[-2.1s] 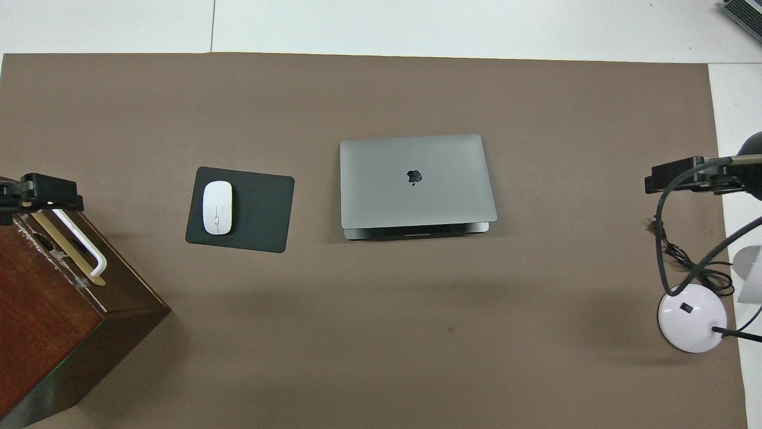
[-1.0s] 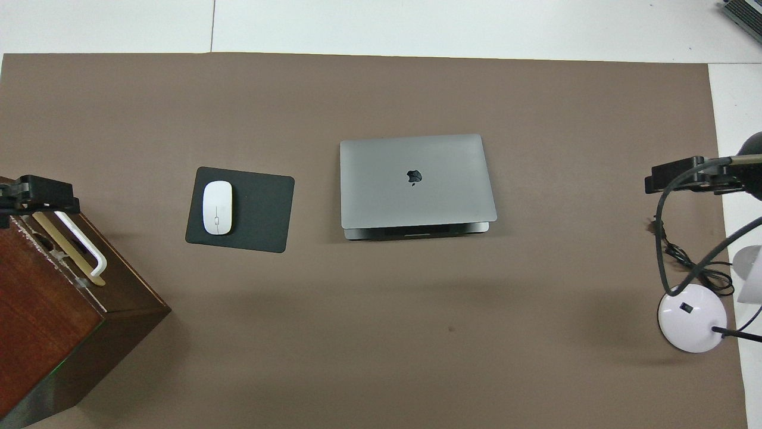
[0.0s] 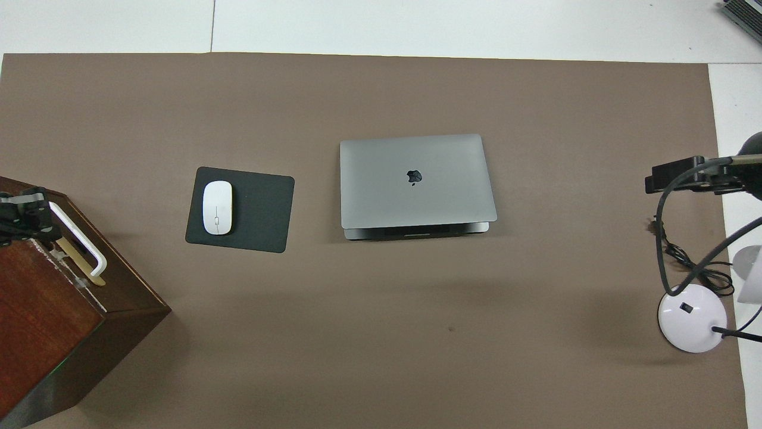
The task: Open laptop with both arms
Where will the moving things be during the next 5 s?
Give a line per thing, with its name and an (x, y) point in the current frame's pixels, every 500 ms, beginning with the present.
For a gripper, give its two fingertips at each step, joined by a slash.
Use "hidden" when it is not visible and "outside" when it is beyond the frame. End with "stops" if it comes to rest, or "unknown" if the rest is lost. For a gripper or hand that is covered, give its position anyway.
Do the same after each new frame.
robot's left gripper: (52, 232)/(52, 232) (102, 241)/(101, 242) (150, 236)/(150, 237) (199, 232)/(199, 232) (239, 223)/(239, 224) (264, 219)/(264, 220) (285, 227)/(285, 228) (308, 235)/(309, 236) (324, 230)/(324, 230) (338, 230)/(338, 230) (345, 226)/(345, 227)
robot's right gripper: (716, 186)/(651, 185) (716, 186)/(651, 185) (712, 186)/(647, 186) (685, 194)/(620, 197) (649, 201)/(587, 209) (598, 204)/(539, 219) (589, 195)/(536, 226) (550, 188)/(506, 230) (526, 182)/(492, 229) (493, 180)/(470, 229) (472, 176)/(454, 223)

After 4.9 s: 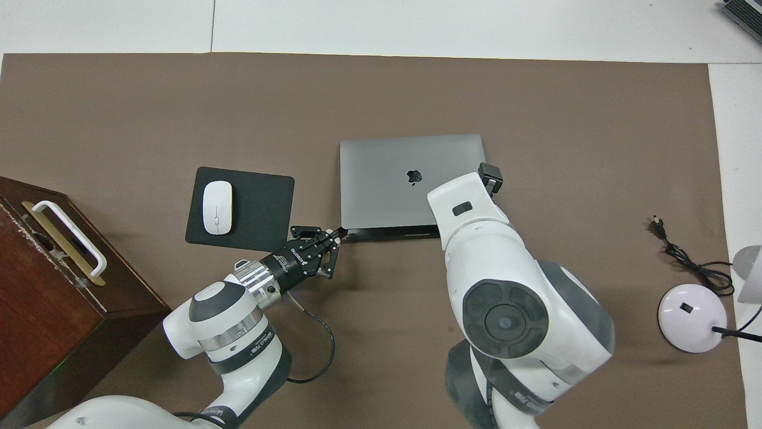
robot's right gripper: (478, 178)/(458, 226) (460, 174)/(445, 221) (446, 180)/(436, 226) (433, 184)/(426, 227) (420, 193)/(415, 235) (414, 194)/(412, 235) (418, 182)/(415, 223) (410, 177)/(407, 217) (409, 170)/(406, 211) (409, 167)/(405, 207) (409, 160)/(404, 202)

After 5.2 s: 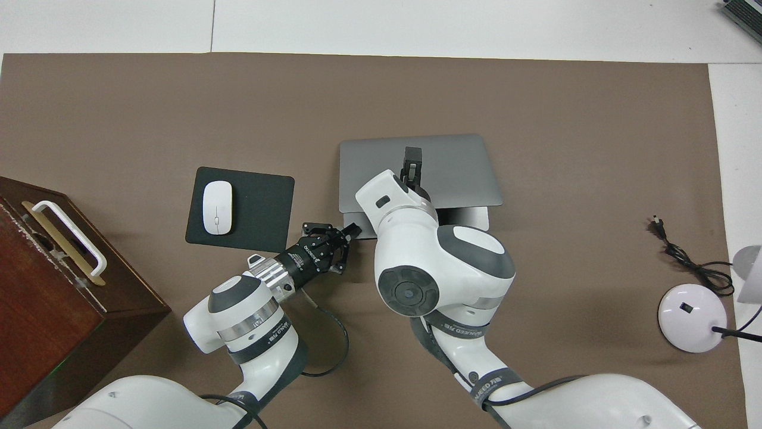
robot's right gripper: (410, 155)/(405, 197) (412, 149)/(406, 192) (414, 143)/(407, 185) (415, 135)/(407, 179) (416, 127)/(408, 172) (419, 118)/(410, 164) (421, 111)/(411, 157) (421, 104)/(410, 150) (424, 91)/(413, 139) (428, 82)/(416, 130) (429, 78)/(416, 126)

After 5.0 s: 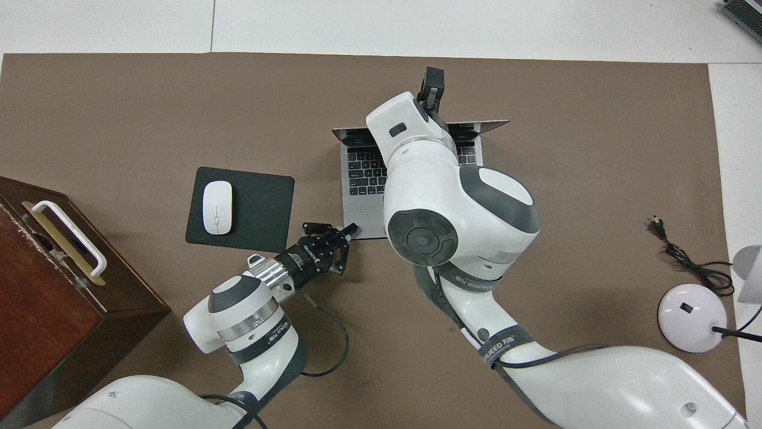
robot's left gripper: (355, 224)/(355, 224) (355, 224)/(355, 224) (355, 224)/(355, 224) (355, 224)/(355, 224) (355, 224)/(355, 224) (355, 224)/(355, 224) (355, 224)/(355, 224) (354, 224)/(354, 224) (348, 218)/(349, 219) (334, 196)/(334, 196) (311, 152)/(312, 153)
robot's right gripper: (429, 78)/(416, 126) (428, 72)/(417, 120) (433, 66)/(421, 115) (432, 59)/(423, 108) (434, 55)/(425, 105) (454, 57)/(438, 107) (471, 65)/(446, 115) (480, 80)/(449, 128) (511, 92)/(470, 137) (562, 100)/(511, 139) (591, 123)/(532, 149)

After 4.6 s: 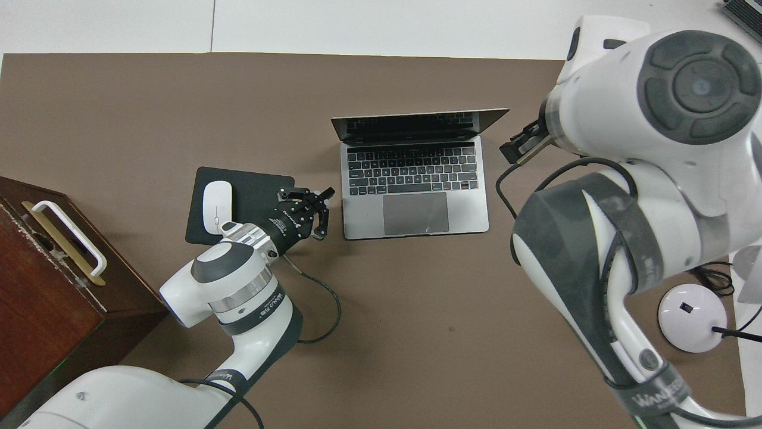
robot's left gripper: (330, 187)/(330, 187) (302, 142)/(302, 142) (254, 114)/(254, 115) (204, 89)/(205, 89) (152, 106)/(152, 107) (112, 145)/(112, 145) (73, 186)/(73, 186) (40, 256)/(39, 256) (57, 245)/(21, 265) (74, 205)/(19, 235) (80, 208)/(17, 224)
robot's right gripper: (572, 104)/(519, 141) (595, 129)/(535, 152) (632, 140)/(569, 154) (667, 146)/(602, 153) (691, 150)/(626, 150) (697, 159)/(632, 155) (698, 160)/(633, 154) (711, 159)/(644, 152) (718, 163)/(651, 154) (723, 172)/(657, 163) (718, 176)/(652, 168)

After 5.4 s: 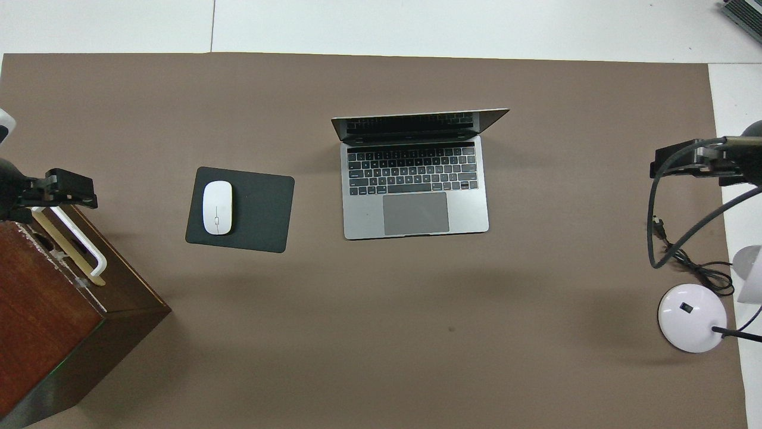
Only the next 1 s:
robot's left gripper: (90, 201)/(28, 215) (89, 189)/(25, 198) (91, 182)/(26, 189)

